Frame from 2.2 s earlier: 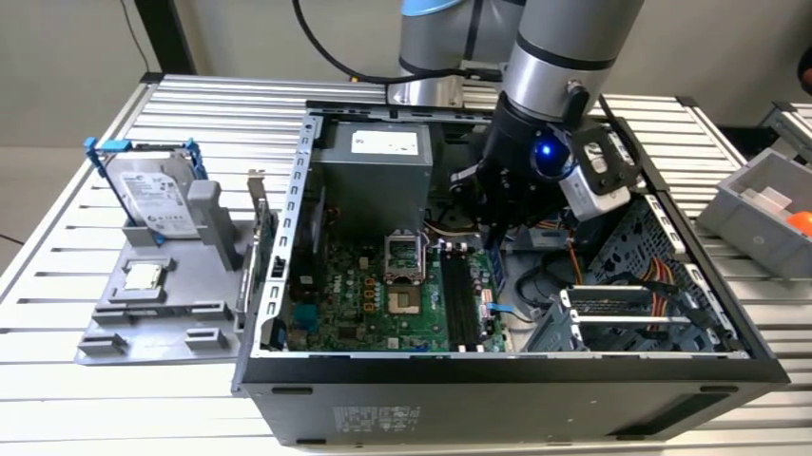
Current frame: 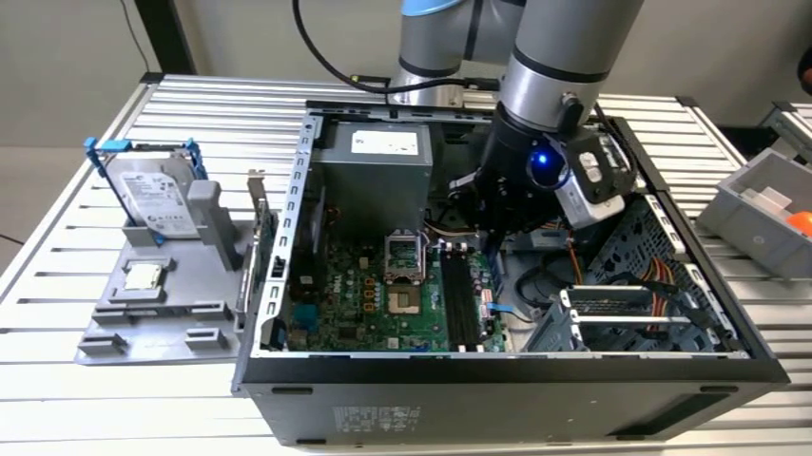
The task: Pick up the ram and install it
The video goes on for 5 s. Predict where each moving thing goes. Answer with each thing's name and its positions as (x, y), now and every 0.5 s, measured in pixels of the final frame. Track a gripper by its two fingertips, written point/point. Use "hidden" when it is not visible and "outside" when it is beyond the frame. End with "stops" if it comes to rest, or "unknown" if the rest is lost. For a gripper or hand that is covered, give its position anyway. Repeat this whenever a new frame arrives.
blue RAM stick: (495, 266) (494, 268) (493, 269) (492, 272) (491, 275) (490, 278) (489, 281) (488, 282) (488, 287) stops
gripper: (488, 250)/(488, 250) (487, 253)/(487, 253) (487, 254)/(487, 254) (486, 256)/(486, 256) (486, 258)/(486, 258) (485, 262)/(485, 262) (484, 265)/(484, 265) (483, 267)/(483, 267) (484, 272)/(484, 272) stops

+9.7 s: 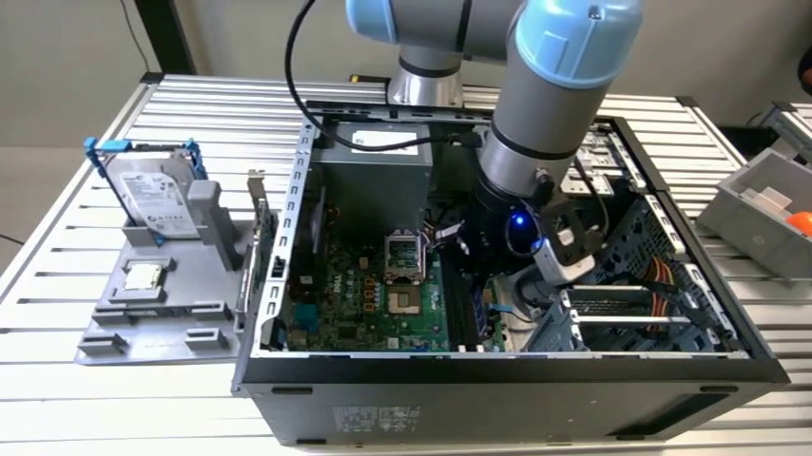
gripper: (474, 288)/(474, 288) (474, 288)/(474, 288) (474, 288)/(474, 288) (473, 288)/(473, 288) (473, 288)/(473, 288) (473, 288)/(473, 288) (473, 288)/(473, 288) (473, 289)/(473, 289) (473, 290)/(473, 290) (508, 285)/(441, 283) (509, 284)/(441, 281)

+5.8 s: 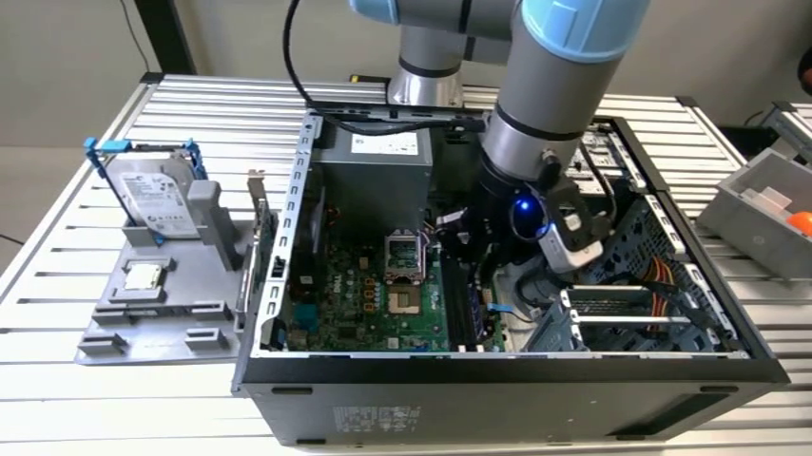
gripper: (514, 273)/(444, 270) (518, 265)/(446, 262) (479, 271)/(479, 271) (479, 271)/(479, 271) (479, 271)/(479, 271) (479, 271)/(479, 271) (479, 271)/(479, 271) (480, 271)/(480, 271) (479, 270)/(479, 270) stops

